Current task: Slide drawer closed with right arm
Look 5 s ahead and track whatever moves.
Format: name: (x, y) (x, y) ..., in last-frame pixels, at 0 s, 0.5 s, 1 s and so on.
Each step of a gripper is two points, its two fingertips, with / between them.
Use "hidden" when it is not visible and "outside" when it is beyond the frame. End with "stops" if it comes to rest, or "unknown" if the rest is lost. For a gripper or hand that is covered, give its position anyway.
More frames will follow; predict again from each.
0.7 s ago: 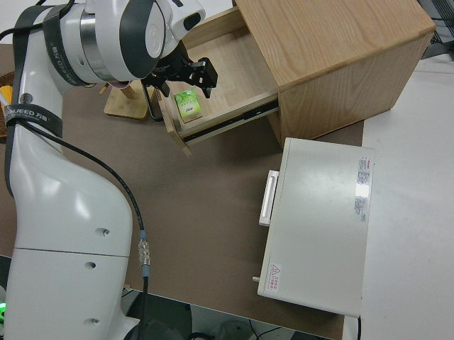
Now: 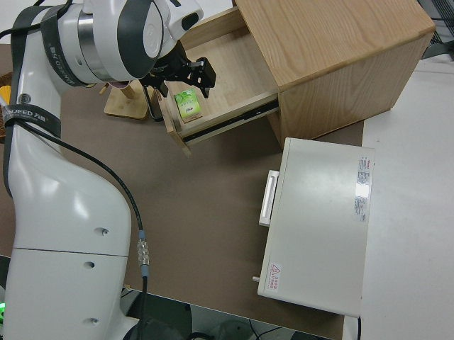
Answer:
wooden drawer with black handle: (210, 80) (210, 80) (210, 80) (210, 80) (210, 80) (210, 80) (210, 80) (210, 80) (210, 80) (211, 80) (219, 76)
small green box: (188, 105) (188, 105) (188, 105) (188, 105) (188, 105) (188, 105) (188, 105) (188, 105) (188, 105) (189, 104) (198, 101)
black two-finger gripper: (206, 98)/(165, 96) (199, 98)/(171, 97) (192, 98)/(177, 97) (177, 98)/(173, 97) (134, 97)/(130, 96) (123, 112)/(119, 113) (115, 124)/(111, 127) (129, 123)/(125, 125) (142, 117)/(138, 120) (153, 115)/(149, 118) (167, 112)/(163, 115)

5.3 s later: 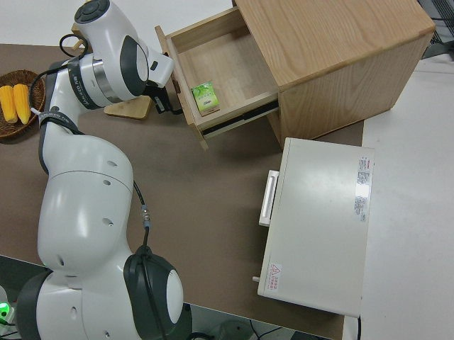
wooden drawer with black handle: (227, 73) (249, 64) (272, 55) (283, 50) (293, 45) (302, 42) stops
small green box: (206, 98) (229, 88) (253, 79) hidden hidden hidden hidden hidden hidden hidden hidden
black two-finger gripper: (176, 110)/(172, 113) (200, 100)/(195, 103) (223, 90)/(219, 93) (234, 86)/(230, 89) (245, 82)/(241, 85) (250, 79)/(246, 82) (233, 81)/(228, 85) (215, 84)/(210, 87) (176, 94)/(172, 95) (159, 101)/(151, 101) (174, 104)/(156, 104)

